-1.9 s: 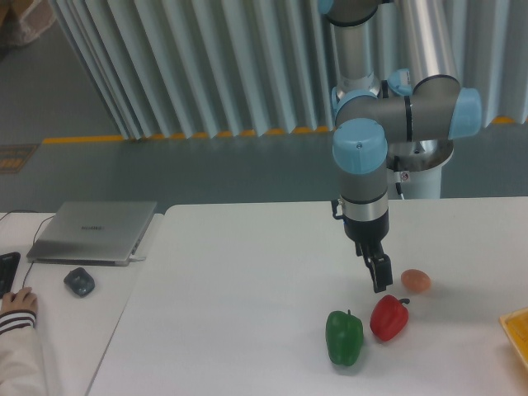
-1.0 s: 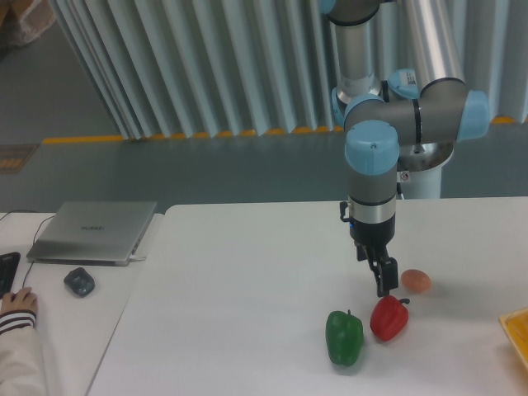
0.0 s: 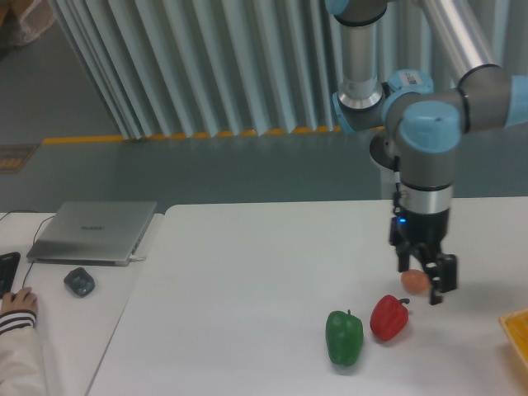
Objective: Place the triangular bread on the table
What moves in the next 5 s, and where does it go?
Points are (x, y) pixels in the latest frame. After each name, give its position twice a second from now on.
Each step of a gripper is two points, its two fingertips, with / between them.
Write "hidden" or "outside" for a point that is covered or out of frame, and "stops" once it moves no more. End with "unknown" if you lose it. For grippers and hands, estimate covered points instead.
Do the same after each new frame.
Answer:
gripper: (424, 301)/(396, 271) (502, 300)/(460, 274) outside/(509, 278) outside outside outside outside outside outside outside outside

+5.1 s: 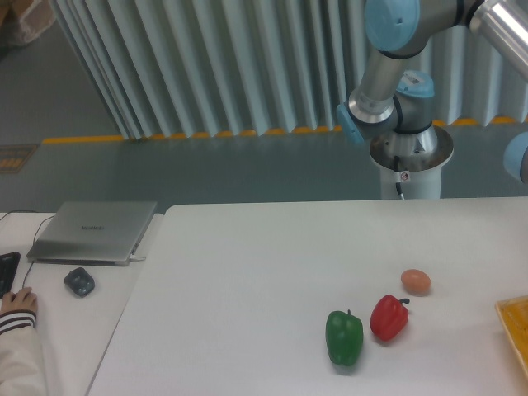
triangular bread: hidden hidden hidden hidden hidden hidden hidden hidden (335, 270) (312, 270) (297, 268)
gripper: outside outside outside outside outside outside (493, 275)/(481, 266) (409, 270)/(401, 261) (342, 264)/(337, 255) (319, 266)/(314, 255) (337, 284)/(319, 251)

